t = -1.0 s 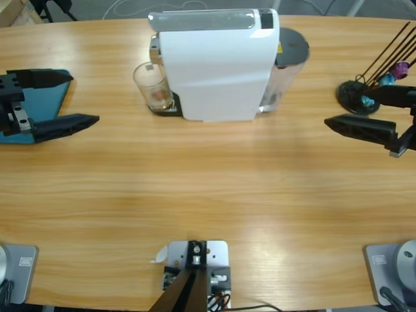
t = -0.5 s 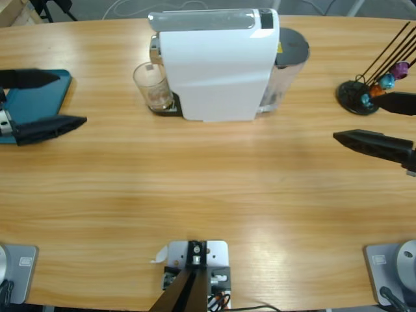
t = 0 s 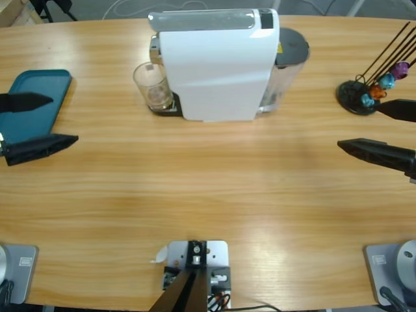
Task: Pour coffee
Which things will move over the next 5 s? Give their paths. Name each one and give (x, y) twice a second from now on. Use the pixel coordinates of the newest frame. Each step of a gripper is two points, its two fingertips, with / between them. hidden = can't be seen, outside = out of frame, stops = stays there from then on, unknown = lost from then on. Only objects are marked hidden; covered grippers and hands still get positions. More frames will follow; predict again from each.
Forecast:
robot's left gripper: (24, 90)/(43, 128) (0, 99)/(14, 136) (13, 105)/(24, 150) (18, 108)/(28, 153) (18, 108)/(28, 153) (18, 106)/(32, 148) (38, 63)/(61, 102) (54, 38)/(81, 71) (78, 36)/(104, 71) (112, 40)/(133, 72) (124, 47)/(142, 79)
robot's right gripper: (347, 140)/(382, 105) (342, 140)/(377, 106) (338, 139)/(374, 107) (337, 137)/(373, 106) (334, 133)/(370, 105) (332, 132)/(368, 104) (333, 133)/(369, 105) (332, 134)/(368, 106) (327, 139)/(363, 112) (321, 139)/(356, 112) (318, 141)/(354, 114)

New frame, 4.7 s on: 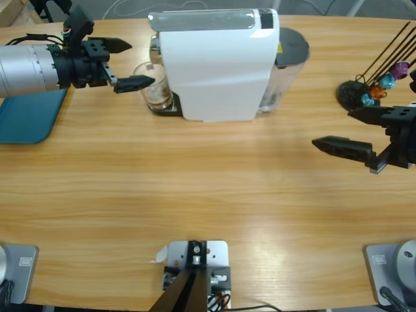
clear glass cup: (153, 86) (153, 86) (153, 86) (153, 86) (124, 87) (75, 90) (26, 92) (18, 94) (24, 93) (32, 90) (32, 90)
robot's left gripper: (115, 41)/(136, 73) (124, 47)/(143, 78) (130, 52)/(148, 82) (138, 64)/(148, 82) (141, 72)/(141, 72) (102, 64)/(102, 64) (8, 79)/(8, 79) (3, 90)/(3, 90) outside/(31, 83) outside/(13, 75) outside

